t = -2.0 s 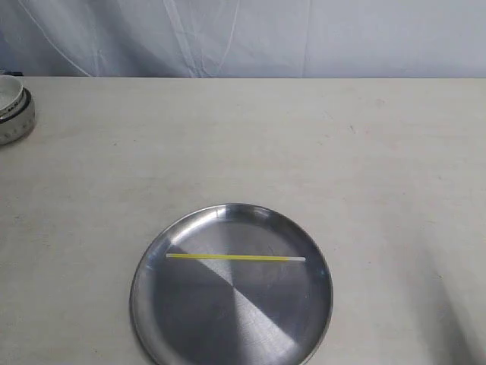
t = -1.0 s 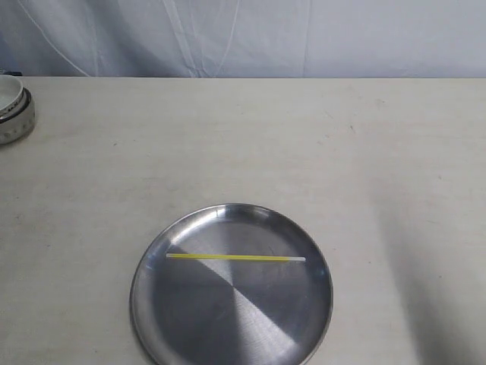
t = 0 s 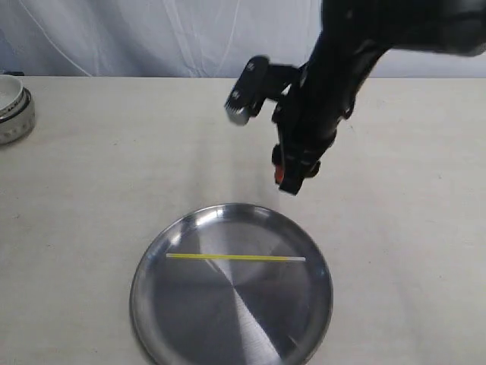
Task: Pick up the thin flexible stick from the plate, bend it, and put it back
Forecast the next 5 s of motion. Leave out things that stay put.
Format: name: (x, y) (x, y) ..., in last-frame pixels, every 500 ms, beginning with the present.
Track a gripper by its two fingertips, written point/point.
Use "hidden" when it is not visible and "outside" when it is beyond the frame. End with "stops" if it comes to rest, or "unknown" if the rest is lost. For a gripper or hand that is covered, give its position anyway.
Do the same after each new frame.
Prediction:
thin yellow flexible stick: (235, 257) (235, 257) (235, 257) (235, 257) (227, 249) (214, 231) (203, 221) (191, 214) (169, 192) (144, 203) (138, 210)
round steel plate: (232, 289) (232, 289) (232, 289) (232, 290) (229, 294) (228, 299) stops
robot's left gripper: outside outside outside outside outside outside outside outside (26, 162)/(39, 127) (67, 171)/(85, 139) (85, 169)/(92, 160)
robot's right gripper: (281, 185)/(289, 156) (256, 258)/(258, 227) (261, 279)/(263, 249) (260, 284)/(262, 254) (262, 271)/(262, 268) (241, 241)/(242, 238) (232, 234)/(232, 231) (224, 233)/(225, 230) (209, 206)/(210, 203) (172, 223)/(174, 220) (155, 224)/(157, 220)

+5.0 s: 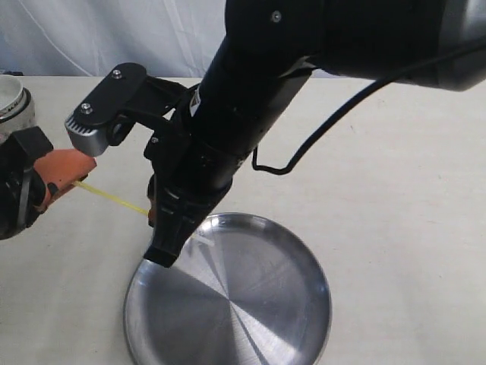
thin yellow flexible stick: (139, 210) (129, 205) (124, 197) (125, 186) (125, 177) (129, 164) (144, 158) (155, 149) (161, 147) stops
robot's left gripper: (83, 172)/(93, 159) (85, 145)/(86, 144) (84, 139)/(85, 138) (83, 135)/(84, 134) (82, 132)/(83, 131) (96, 131)/(97, 130) (121, 126)/(122, 125) (136, 107)/(137, 106) (142, 104)/(143, 103) (142, 108)/(143, 107) (127, 106)/(128, 105)
robot's right gripper: (156, 225)/(157, 221) (148, 213)/(150, 209) (122, 223)/(148, 183) (111, 206)/(125, 191) (112, 199)/(116, 196) (126, 182)/(128, 181) (144, 176)/(146, 175) (151, 165)/(153, 164) (159, 165)/(161, 164) (169, 167)/(170, 166) (162, 168)/(163, 167)

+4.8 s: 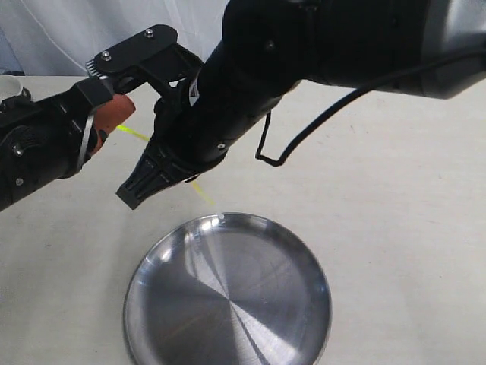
thin yellow flexible stick: (161, 148) (166, 138) (162, 138) (157, 138) (152, 138) (148, 130) (144, 122) (140, 117) (137, 111) (135, 108) (133, 104)
robot's left gripper: (129, 106)/(130, 105) (131, 106)/(132, 105) (130, 100)/(131, 99) (132, 104)/(134, 103) (133, 103)/(135, 102) (130, 95)/(131, 94) (130, 92)/(131, 92) (129, 87)/(130, 87) stops
robot's right gripper: (158, 174)/(160, 173) (170, 154)/(172, 153) (161, 156)/(162, 156) (149, 170)/(151, 170) (147, 171)/(149, 171) (136, 158)/(138, 158) (131, 152)/(133, 152) (122, 141)/(124, 141) (119, 134)/(121, 135) (116, 129)/(117, 130) (114, 122)/(116, 124)

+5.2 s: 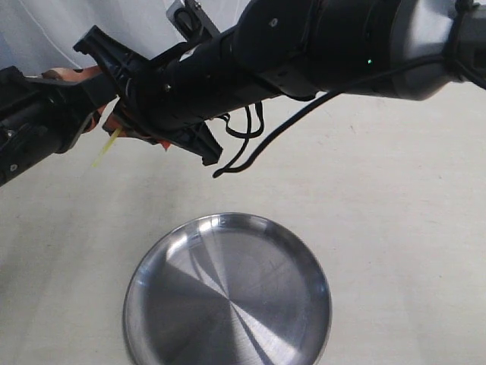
thin yellow flexible stick: (133, 103) (135, 100) (149, 85) (172, 36) (236, 52) (261, 88) (276, 169) (253, 265) (246, 285) stops
robot's left gripper: (129, 83)/(131, 83) (132, 83)/(134, 82) (132, 90)/(138, 87) (130, 135)/(157, 126) (128, 156)/(154, 148) (113, 155)/(113, 155) (68, 145)/(69, 145) (65, 159)/(65, 159) (40, 146)/(40, 146) (25, 129)/(25, 129) (25, 129)/(25, 129)
robot's right gripper: (113, 119)/(115, 121) (114, 114)/(116, 116) (125, 103)/(127, 105) (153, 58)/(154, 59) (227, 71)/(229, 72) (248, 109)/(249, 109) (278, 199)/(280, 200) (242, 247)/(275, 245) (307, 153)/(307, 153) (418, 131)/(418, 131) (473, 99)/(473, 99)

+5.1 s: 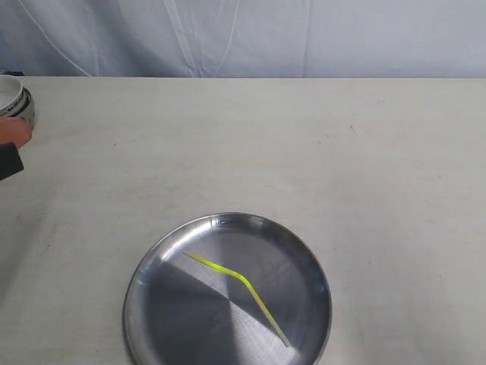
robot's left gripper: (25, 129)/(25, 129) (25, 129)/(25, 129) (25, 129)/(25, 129) (25, 129)/(25, 129) outside outside outside stops

